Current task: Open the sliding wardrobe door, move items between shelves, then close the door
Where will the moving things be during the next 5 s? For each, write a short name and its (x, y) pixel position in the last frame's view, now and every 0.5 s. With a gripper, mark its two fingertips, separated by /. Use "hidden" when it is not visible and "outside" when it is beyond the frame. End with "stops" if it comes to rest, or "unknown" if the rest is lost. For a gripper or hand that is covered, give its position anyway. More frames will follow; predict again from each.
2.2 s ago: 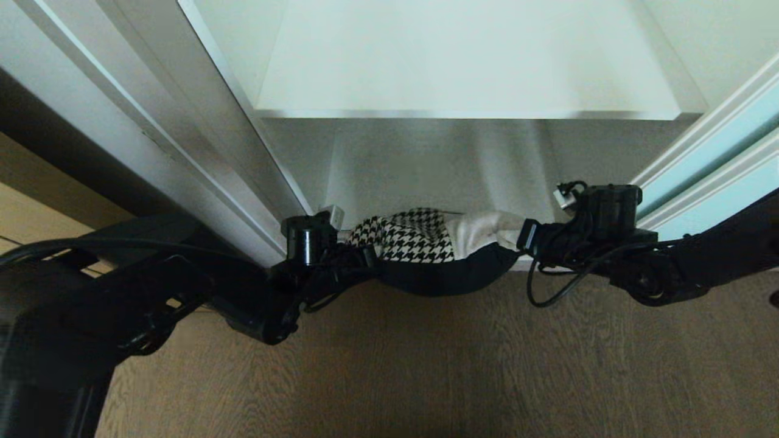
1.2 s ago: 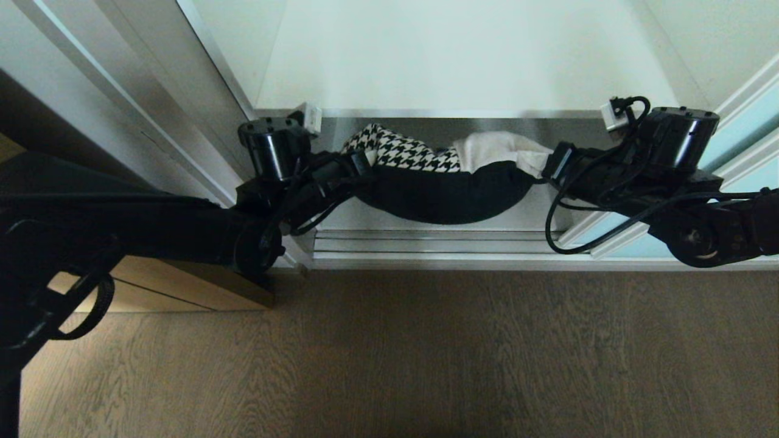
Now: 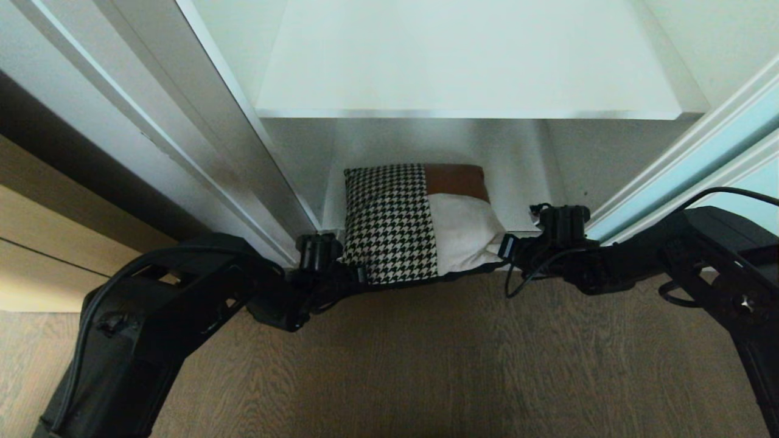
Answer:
houndstooth patchwork cushion: (420, 225) (426, 216) (432, 208) (433, 206) (438, 204) stops
robot's left gripper: (357, 270)/(362, 270) (353, 253)/(358, 253) (357, 239)/(363, 238) (358, 247)/(363, 248) (350, 246)/(366, 247) (341, 236)/(371, 235) (372, 276)/(394, 275) (396, 271)/(397, 271) (389, 273)/(389, 273) (385, 244)/(386, 244) (386, 251)/(387, 251)
robot's right gripper: (486, 243)/(489, 245) (502, 238)/(506, 240) (505, 231)/(509, 232) (507, 227)/(510, 229) (507, 231)/(511, 233) (504, 232)/(508, 233) (501, 231)/(505, 233) (497, 231)/(501, 232) (496, 230)/(499, 232) (496, 230)/(499, 232) (489, 225)/(506, 233)

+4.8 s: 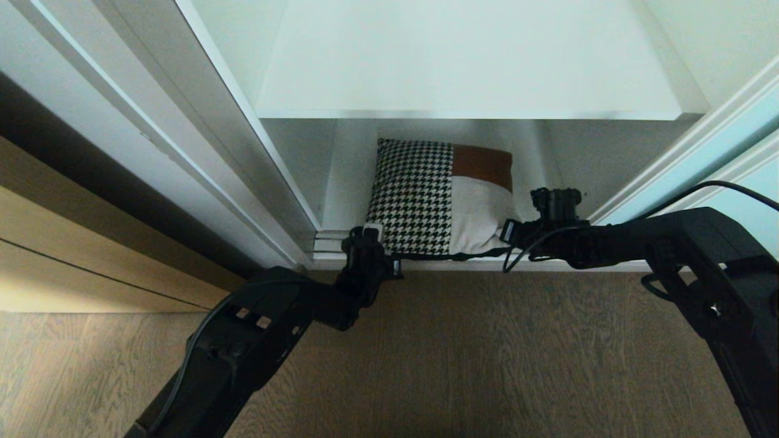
robot's left gripper: (388, 250)/(388, 250) (386, 250)/(387, 250) (387, 250)/(387, 250) (386, 249)/(386, 249) (384, 252)/(385, 252) (387, 262)/(388, 262) (386, 264)/(387, 264) (386, 273)/(387, 273) (382, 261)/(383, 261) (379, 254)/(379, 254) (380, 251)/(380, 252)
robot's right gripper: (493, 229)/(502, 233) (489, 215)/(513, 226) (497, 218)/(527, 230) (493, 238)/(494, 239) (475, 259)/(475, 259) (476, 255)/(477, 255) (476, 243)/(477, 243) (476, 221)/(476, 221) (479, 217)/(480, 217) stops

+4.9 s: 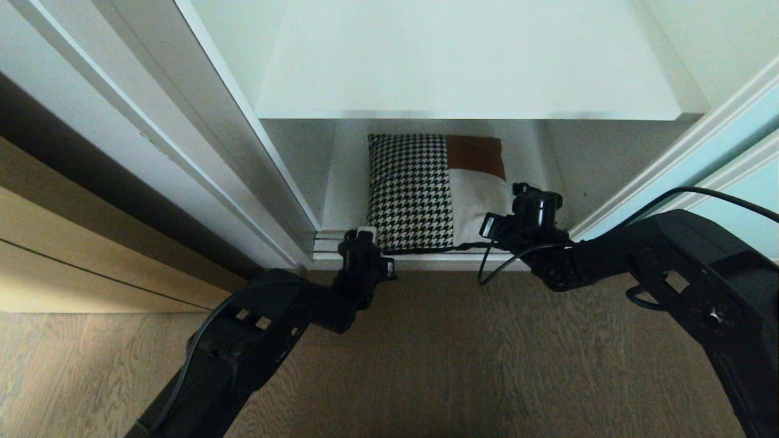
robot's left gripper: (380, 252)/(380, 252) (376, 244)/(377, 244) (368, 238)/(369, 238) (368, 237)/(369, 237) (347, 237)/(347, 237) (346, 250)/(346, 250) (348, 267)/(349, 267) (326, 300)/(327, 300) (306, 269)/(307, 269) (292, 259)/(293, 259) (251, 255)/(252, 255)
robot's right gripper: (484, 216)/(485, 216) (479, 220)/(479, 220) (462, 232)/(463, 232) (436, 239)/(436, 239) (432, 258)/(433, 258) (450, 248)/(451, 248) (456, 237)/(456, 237) (447, 246)/(448, 247) stops

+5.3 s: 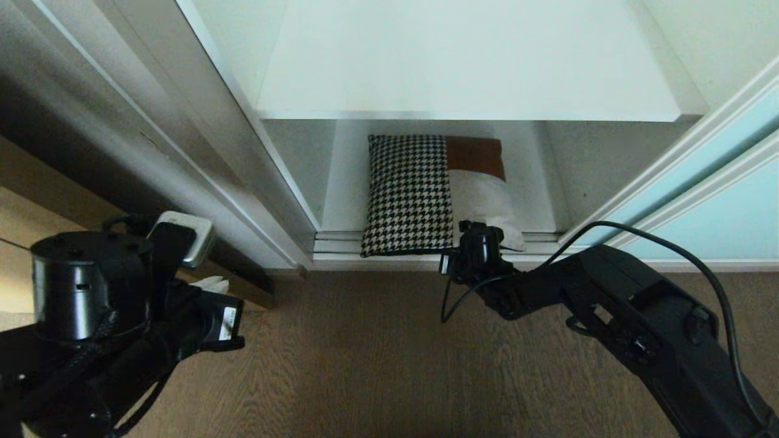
robot's left gripper: (224, 279)/(225, 279) (149, 343)/(150, 343) (24, 384)/(26, 384) outside outside outside outside stops
robot's right gripper: (444, 251)/(445, 251) (437, 253)/(438, 253) (434, 254)/(435, 254) (439, 254)/(440, 254) (439, 253)/(440, 253) (446, 241)/(447, 241) (487, 211)/(488, 211) (632, 187)/(633, 187) outside outside outside

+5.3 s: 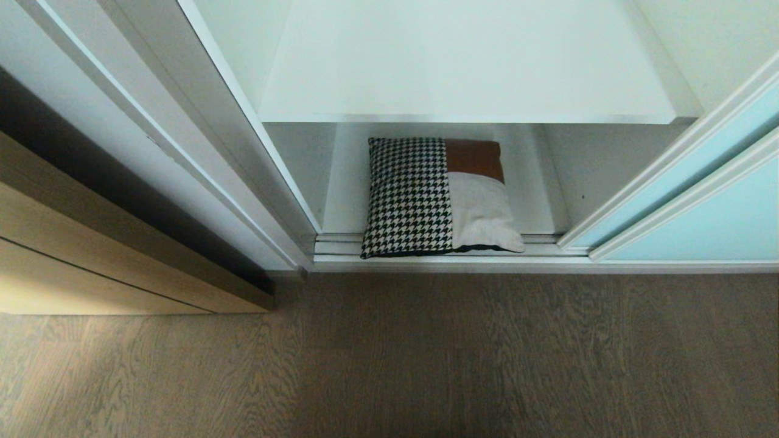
houndstooth patchwork cushion: (438, 196) (438, 196) (438, 196) (439, 198) (439, 200) (440, 204) (441, 210) stops
robot's left gripper: outside outside outside outside outside outside outside outside outside (245, 432)/(245, 433) (305, 418)/(305, 419)

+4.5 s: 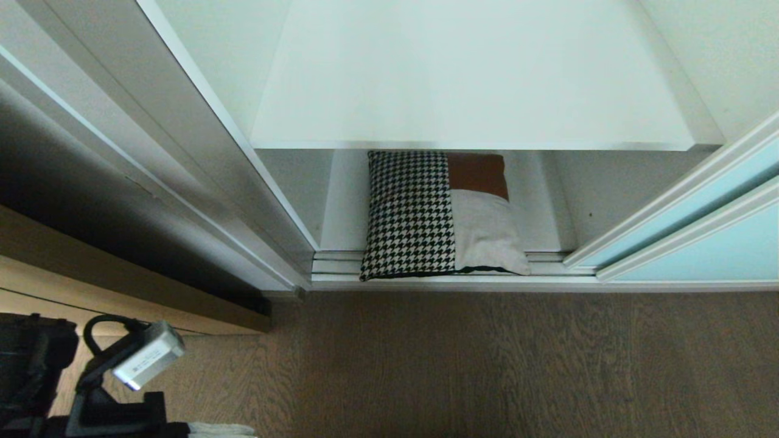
robot's left gripper: (250, 430)/(251, 431) (308, 418)/(308, 419) (360, 402)/(361, 403) (380, 361)/(381, 361) (385, 341)/(386, 341) (376, 335)/(376, 335) (373, 318)/(373, 319) (392, 310)/(393, 310) (407, 293)/(407, 293) (416, 285)/(416, 285) (421, 275)/(422, 275)

